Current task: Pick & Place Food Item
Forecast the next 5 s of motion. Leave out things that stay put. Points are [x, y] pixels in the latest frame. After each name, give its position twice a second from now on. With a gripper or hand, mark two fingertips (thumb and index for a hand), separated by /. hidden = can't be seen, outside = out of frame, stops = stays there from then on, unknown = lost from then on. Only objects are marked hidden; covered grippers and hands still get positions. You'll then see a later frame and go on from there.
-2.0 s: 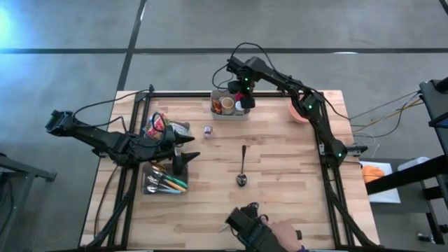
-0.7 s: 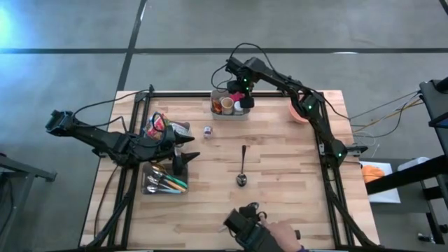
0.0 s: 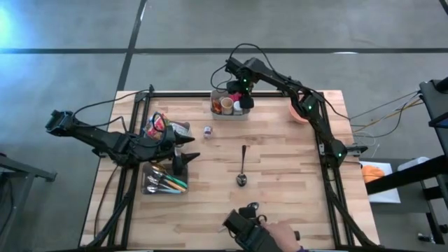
human hand: [253, 228]/[262, 218] [254, 230]/[264, 219] [254, 231]/[268, 216] [258, 234]/[272, 217] outside outside outside outside outside outside outside
robot's right gripper: [241, 102]/[240, 95] [242, 103]/[242, 96] [245, 104]/[245, 93] [244, 96]/[245, 84] [244, 99]/[247, 87] [239, 119]/[239, 109] [243, 142]/[241, 134] [248, 163]/[245, 154] [253, 171]/[247, 165] [245, 171]/[239, 167] [245, 168]/[238, 164]

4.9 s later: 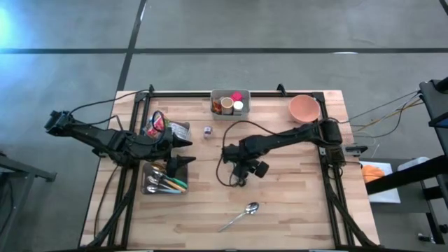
black metal spoon: [242, 168] [242, 168] [242, 168] [238, 168] [232, 167] [224, 161] [218, 155] [217, 154] [214, 153] [210, 154] [211, 157]
robot's left gripper: [193, 144]/[196, 158] [192, 144]/[195, 159] [192, 144]/[195, 159] [192, 144]/[195, 158] [192, 144]/[195, 158] [192, 144]/[195, 158] [192, 139]/[197, 153] [197, 134]/[204, 148] [203, 135]/[210, 150] [208, 145]/[210, 163] [213, 147]/[215, 165]
robot's right gripper: [246, 169]/[240, 165] [247, 168]/[240, 165] [246, 168]/[242, 166] [244, 170]/[243, 169] [241, 173]/[241, 173] [231, 171]/[231, 171] [222, 152]/[222, 152] [221, 150]/[221, 150] [210, 154]/[210, 154] [209, 153]/[209, 153] [209, 158]/[209, 158]

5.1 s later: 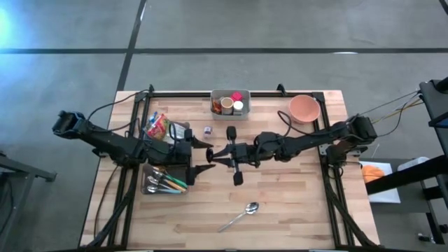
black metal spoon: [211, 157] [210, 156] [209, 154] [205, 150] [199, 144] [193, 140] [191, 138] [188, 131] [181, 128] [175, 140] [168, 156]
robot's left gripper: [214, 147]/[216, 166] [214, 154]/[215, 159] [214, 157]/[214, 158] [214, 156]/[214, 157] [203, 152]/[203, 153] [198, 150]/[198, 151] [196, 149]/[196, 150] [194, 142]/[194, 143] [190, 140]/[190, 140] [184, 149]/[184, 149] [175, 162]/[175, 161]
robot's right gripper: [208, 159]/[208, 159] [207, 159]/[207, 159] [207, 160]/[207, 160] [208, 166]/[207, 155] [222, 156]/[223, 143] [234, 151]/[235, 139] stops

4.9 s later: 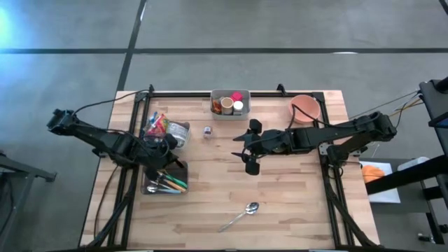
black metal spoon: [169, 153] [167, 166] [165, 176] [166, 181] [167, 183] [166, 183] [162, 183] [160, 183] stops
robot's left gripper: [177, 159]/[177, 158] [174, 169]/[174, 168] [173, 180]/[174, 179] [171, 184]/[171, 183] [173, 187]/[173, 187] [171, 190]/[172, 189] [171, 189]/[171, 188] [169, 189]/[169, 188] [167, 190]/[168, 188] [168, 190]/[169, 188] [169, 191]/[172, 188]

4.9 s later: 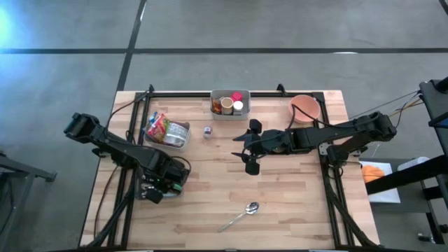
robot's left gripper: [169, 191]/[171, 188] [167, 194]/[173, 186] [166, 193]/[176, 181] [169, 180]/[180, 169] [181, 156]/[189, 156] [199, 156]/[202, 165] [203, 159]/[206, 167] [200, 138]/[206, 144] [198, 123]/[204, 126] [204, 123]/[211, 126] [205, 124]/[212, 128]

